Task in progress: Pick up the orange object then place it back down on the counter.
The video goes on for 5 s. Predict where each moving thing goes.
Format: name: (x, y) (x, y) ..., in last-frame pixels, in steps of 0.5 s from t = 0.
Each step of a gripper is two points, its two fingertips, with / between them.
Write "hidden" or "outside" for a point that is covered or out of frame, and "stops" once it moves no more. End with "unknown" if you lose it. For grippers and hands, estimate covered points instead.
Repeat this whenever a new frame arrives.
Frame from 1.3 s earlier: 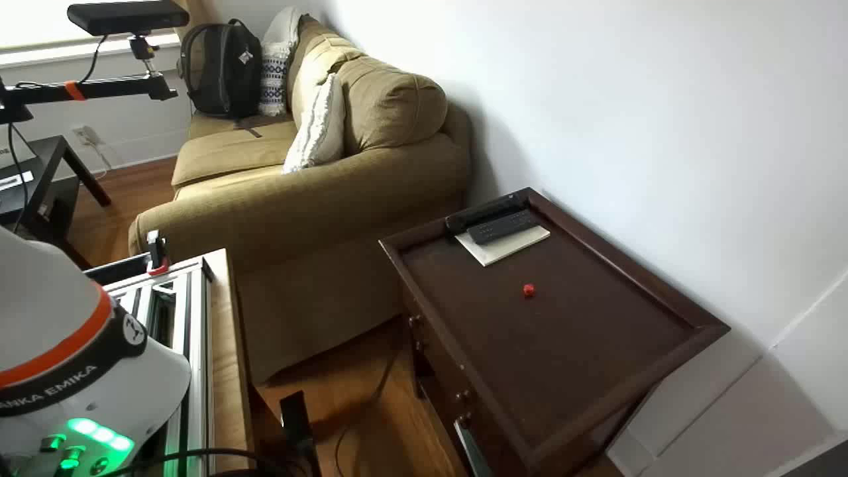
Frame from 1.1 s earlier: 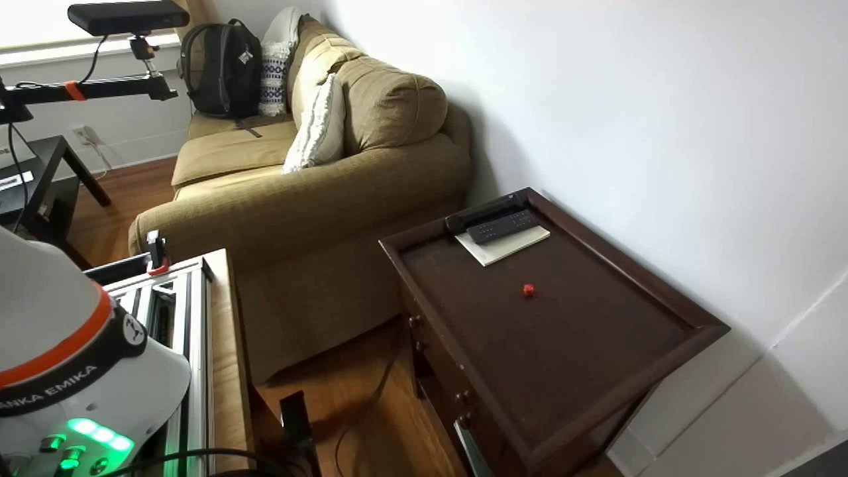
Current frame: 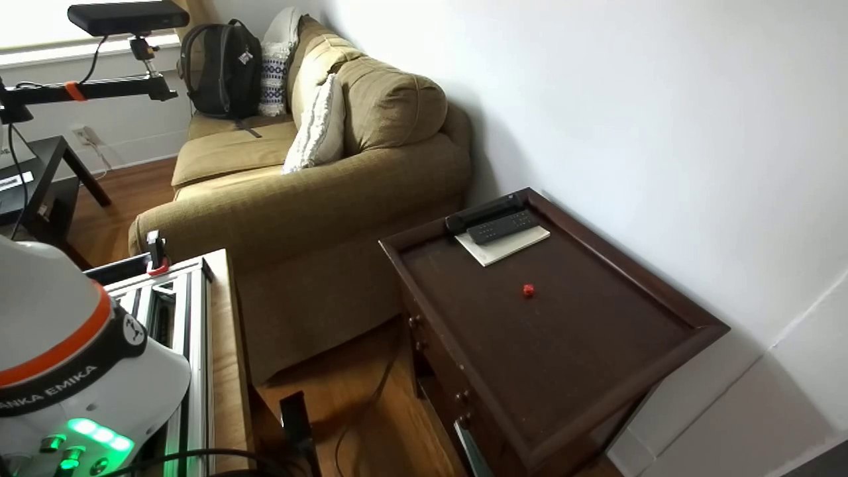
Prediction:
gripper: outside (400, 41)/(388, 34) (401, 36)/(389, 29) (437, 82)/(425, 64) (485, 164)/(471, 135) (506, 220)/(493, 185) (510, 224)/(496, 189) (547, 272)/(537, 233) (546, 298)/(538, 262) (533, 302)/(529, 267) (535, 305)/(532, 270)

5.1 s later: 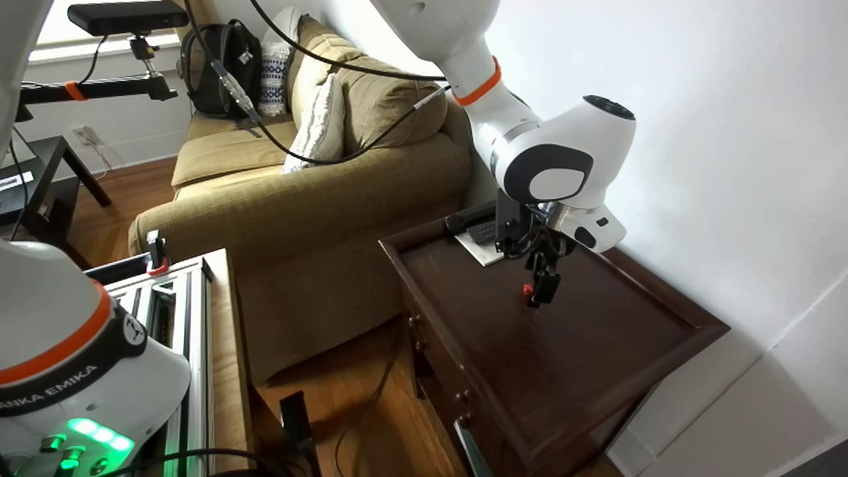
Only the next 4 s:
small orange object: (529, 290) (529, 290) (529, 290) (540, 274) (551, 254) (560, 215) (563, 207) (543, 233) (525, 254)
gripper: (533, 305)/(530, 271) (531, 306)/(528, 275) (532, 300)/(531, 288) (537, 296)/(536, 290) (556, 259)/(554, 253) (569, 221)/(566, 215) (575, 211)/(569, 201) (579, 216)/(563, 189) (579, 218)/(562, 188)

